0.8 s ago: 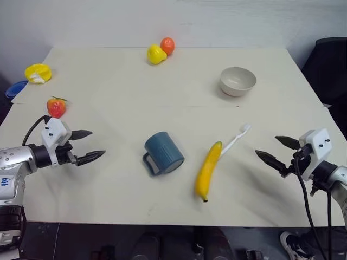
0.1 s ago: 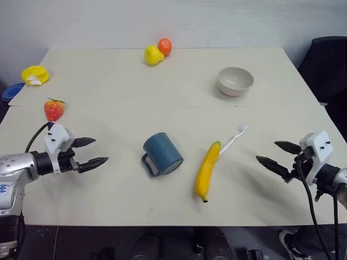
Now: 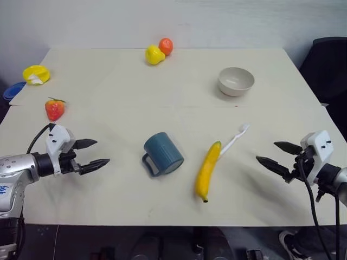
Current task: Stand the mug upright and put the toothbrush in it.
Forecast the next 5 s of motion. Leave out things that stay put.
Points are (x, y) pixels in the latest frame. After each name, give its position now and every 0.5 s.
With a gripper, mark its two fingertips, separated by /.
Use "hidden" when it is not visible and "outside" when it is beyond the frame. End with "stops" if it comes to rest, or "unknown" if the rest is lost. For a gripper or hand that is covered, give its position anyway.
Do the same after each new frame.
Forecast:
blue mug: (163, 154) (162, 154) (162, 154) (157, 154) stops
yellow banana: (207, 171) (206, 171) (206, 171) (202, 171) (198, 170) (220, 163) (256, 151) (289, 159) (309, 172) (317, 178) (316, 177)
white toothbrush: (231, 142) (230, 143) (229, 143) (226, 142) (222, 140) (224, 140) (227, 141) (225, 140) stops
left gripper: (98, 142)/(110, 160) (100, 148)/(118, 158) (121, 159)/(130, 162) (113, 146)/(116, 164) (118, 140)/(112, 174) (139, 141)/(128, 177) (154, 137)/(143, 172) (168, 135)/(157, 168) (142, 134)/(146, 157) (104, 171)/(123, 176) (141, 158)/(144, 158)
right gripper: (273, 143)/(255, 157) (252, 146)/(242, 171) (237, 148)/(231, 178) (224, 155)/(215, 175) (204, 166)/(196, 172) (214, 162)/(210, 162) (249, 148)/(246, 146) (279, 155)/(275, 153) (279, 137)/(267, 148) (225, 135)/(220, 162) (217, 136)/(213, 165)

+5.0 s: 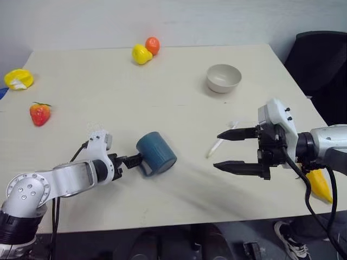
blue mug: (156, 153) (150, 144) (145, 134) (142, 118) (143, 123) (144, 129) (136, 131) (132, 131) (131, 131) (130, 132) (125, 133)
yellow banana: (316, 177) (315, 177) (315, 177) (314, 175) (315, 175) (315, 174) (306, 166) (302, 164) (301, 163) (300, 162) (293, 160)
white toothbrush: (223, 139) (223, 139) (223, 140) (222, 140) (222, 140) (222, 140) (215, 138) (204, 136) (197, 116) (142, 84) (108, 81)
left gripper: (141, 158)/(144, 158) (137, 146)/(140, 151) (133, 134)/(136, 144) (123, 110)/(130, 131) (113, 109)/(123, 131) (102, 108)/(116, 132) (153, 121)/(146, 152) (153, 117)/(146, 148) (141, 111)/(141, 140) (82, 115)/(97, 140) (45, 123)/(69, 145)
right gripper: (217, 136)/(213, 165) (222, 134)/(214, 161) (227, 131)/(216, 157) (230, 129)/(215, 148) (236, 130)/(218, 143) (241, 132)/(221, 138) (222, 129)/(213, 127) (208, 133)/(202, 132) (199, 118)/(196, 117) (147, 88)/(142, 89) (113, 84)/(108, 87)

